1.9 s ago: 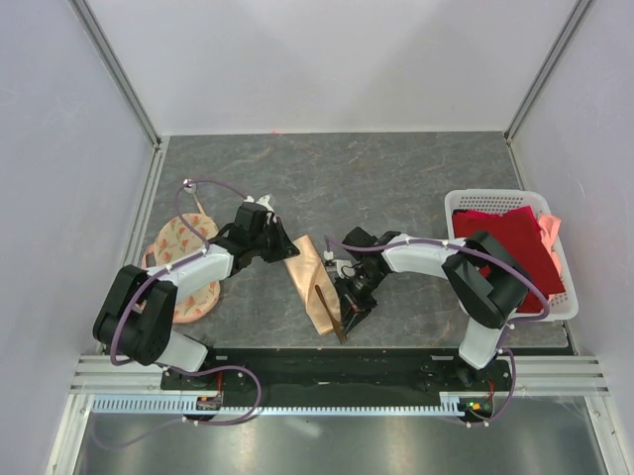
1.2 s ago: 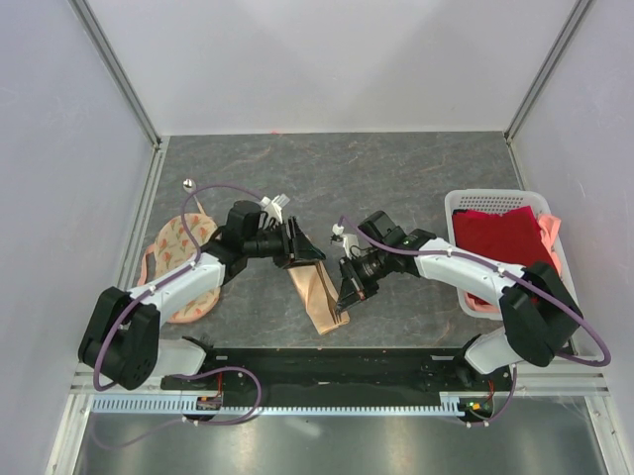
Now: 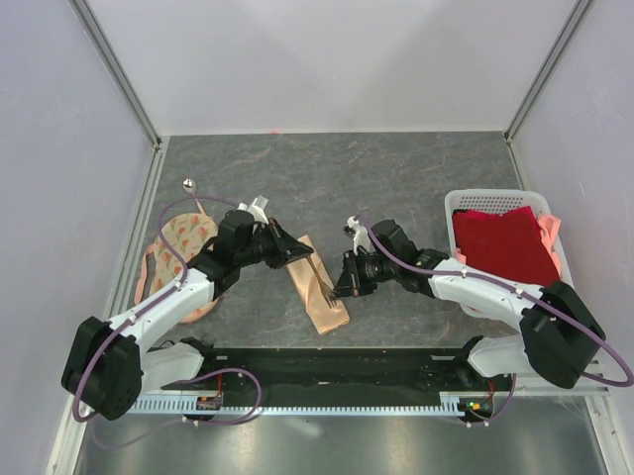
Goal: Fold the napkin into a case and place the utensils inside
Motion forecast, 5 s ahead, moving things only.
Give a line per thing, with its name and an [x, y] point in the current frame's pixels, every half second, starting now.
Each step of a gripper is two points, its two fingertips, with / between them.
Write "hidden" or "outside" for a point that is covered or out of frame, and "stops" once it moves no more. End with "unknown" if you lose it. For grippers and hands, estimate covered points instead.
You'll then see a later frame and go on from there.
brown fork: [320, 280] [325, 293] [333, 310] [333, 309] [326, 300] [314, 288] stops
robot's left gripper: [311, 251]/[311, 251] [297, 249]/[302, 246] [292, 249]/[292, 249] [289, 256]/[289, 256] [290, 257]/[290, 257] [289, 257]/[289, 257] [291, 256]/[291, 256] [254, 222]/[267, 214] [200, 189]/[214, 182] [189, 208]/[201, 204] [199, 205]/[199, 205]
robot's right gripper: [331, 297]/[331, 297] [337, 306]/[337, 306] [350, 329]/[350, 329] [347, 325]/[347, 325] [339, 315]/[339, 315] [324, 301]/[324, 301] [316, 298]/[316, 298] [319, 296]/[330, 298] [336, 286]/[353, 281] [347, 290]/[366, 285] [347, 289]/[366, 284]

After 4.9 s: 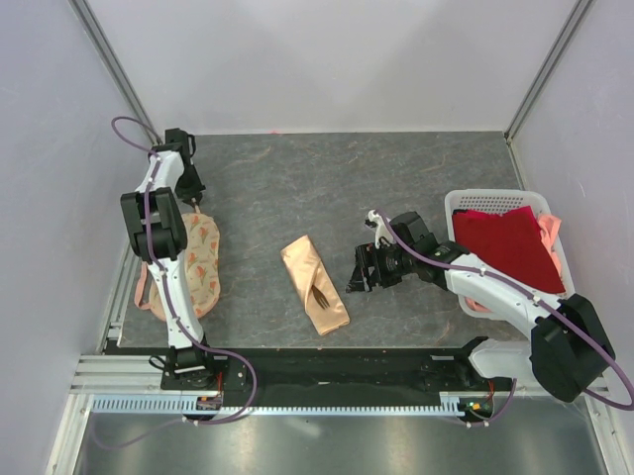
silver spoon with beige handle: [196, 203] [208, 194] [261, 220] [316, 247] [330, 255] [324, 241] [328, 249] [325, 271] [327, 280] [340, 287] [342, 289]
robot's left gripper: [196, 206]/[197, 205] [210, 194]/[210, 194] [284, 211]/[284, 211] [321, 257]/[321, 257] [324, 261]/[327, 263] [302, 246]/[316, 246] [317, 257]/[318, 257] [307, 277]/[308, 278] [308, 284]/[309, 285] [287, 243]/[293, 242] [295, 246]/[295, 246]
robot's right gripper: [347, 289]/[366, 284] [347, 289]/[366, 285] [332, 256]/[350, 254] [335, 232]/[350, 234] [340, 241]/[340, 241] [338, 224]/[338, 224] [341, 234]/[349, 235] [349, 261]/[353, 260] [342, 276]/[342, 276] [364, 298]/[364, 298] [364, 306]/[364, 306]

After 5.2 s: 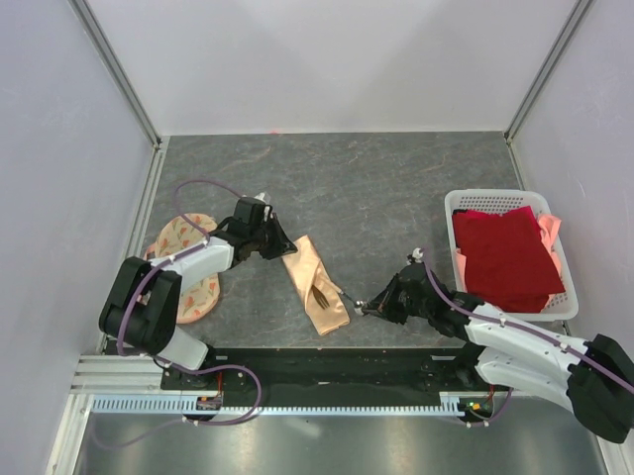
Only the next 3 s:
silver spoon with beige handle: [342, 293] [338, 295] [331, 289] [324, 286] [319, 282] stops
robot's left gripper: [296, 249]/[296, 249] [298, 257]/[298, 257] [296, 257]/[296, 257] [291, 267]/[291, 267] [294, 266]/[294, 266] [297, 264]/[297, 264] [299, 267]/[304, 266]
robot's right gripper: [364, 309]/[364, 309] [357, 309]/[357, 309] [349, 305]/[349, 305] [338, 302]/[338, 302] [331, 294]/[331, 294] [320, 291]/[333, 304] [336, 299]/[361, 303]

